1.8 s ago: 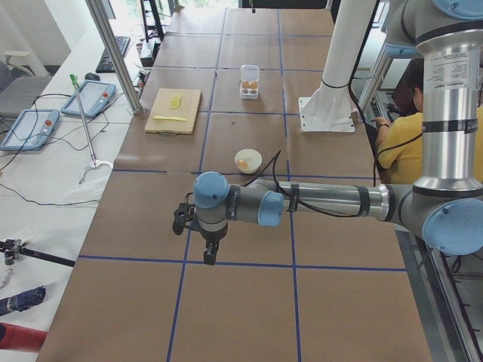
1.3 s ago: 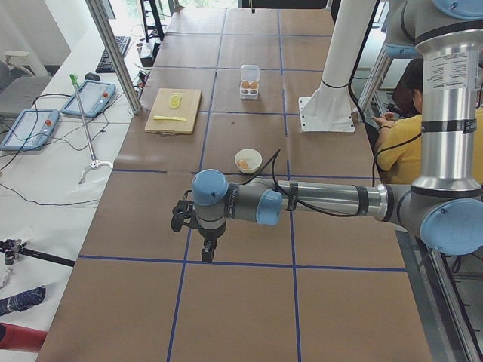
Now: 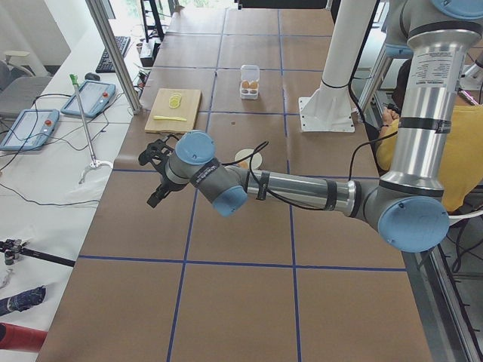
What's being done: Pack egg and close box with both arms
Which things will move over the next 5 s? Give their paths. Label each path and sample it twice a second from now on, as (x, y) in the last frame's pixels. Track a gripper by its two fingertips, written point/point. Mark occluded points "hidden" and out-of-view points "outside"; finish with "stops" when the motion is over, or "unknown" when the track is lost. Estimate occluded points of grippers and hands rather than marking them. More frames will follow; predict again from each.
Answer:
brown egg: (242, 164) (242, 164) (242, 164) (242, 164) (242, 164) (243, 164) (244, 164) (245, 164) (245, 163) (244, 157) (241, 138)
robot's left gripper: (155, 202)/(174, 183) (158, 176)/(178, 162) (187, 151)/(205, 140) (214, 151)/(229, 140) (234, 159)/(243, 153) (239, 163)/(248, 156) (238, 164)/(248, 158) (239, 166)/(248, 159) (239, 165)/(248, 160) (239, 160)/(247, 155) (237, 144)/(246, 140)

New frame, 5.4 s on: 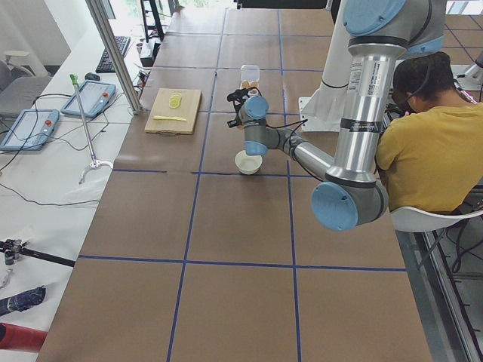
brown egg: (239, 125) (242, 111) (245, 96) (247, 84) (249, 84) (250, 86) (251, 88) hidden hidden hidden hidden
robot's left gripper: (235, 125)/(244, 122) (233, 94)/(243, 91) (242, 82)/(251, 79) (248, 83)/(255, 80) (249, 83)/(256, 80) (246, 83)/(253, 80) (246, 84)/(253, 80) (245, 84)/(257, 78) (239, 84)/(253, 77) (227, 97)/(242, 90) (195, 117)/(210, 109)

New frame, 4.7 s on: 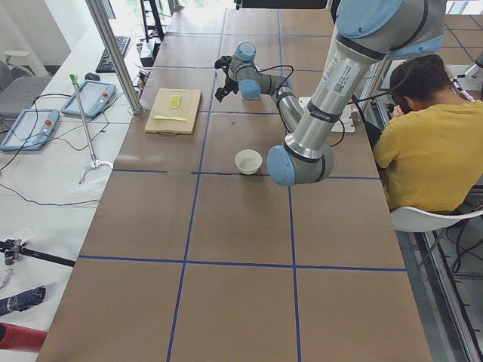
robot's left gripper: (219, 101)/(234, 94) (188, 134)/(204, 124) (178, 198)/(190, 182) (186, 260)/(196, 234) (197, 275)/(204, 246) (199, 273)/(205, 244) (197, 271)/(204, 242) stops
robot's right gripper: (238, 10)/(236, 4) (238, 11)/(236, 5) (238, 12)/(237, 6) (238, 16)/(236, 9) (239, 25)/(238, 20) (243, 46)/(243, 43) (249, 66)/(249, 66) (250, 77)/(250, 77) (247, 74)/(247, 74) (243, 60)/(243, 60) (245, 36)/(245, 34)

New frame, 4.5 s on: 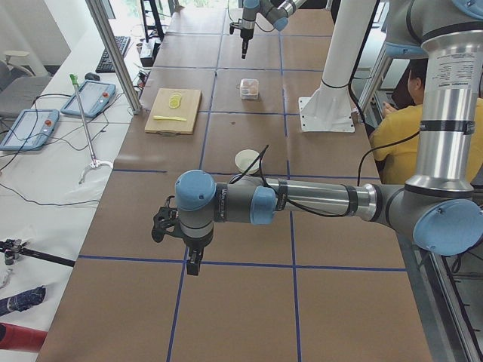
robot's right gripper: (243, 59)/(243, 59) (245, 36)/(245, 34) (249, 15)/(248, 8) (253, 5)/outside (257, 4)/outside stops

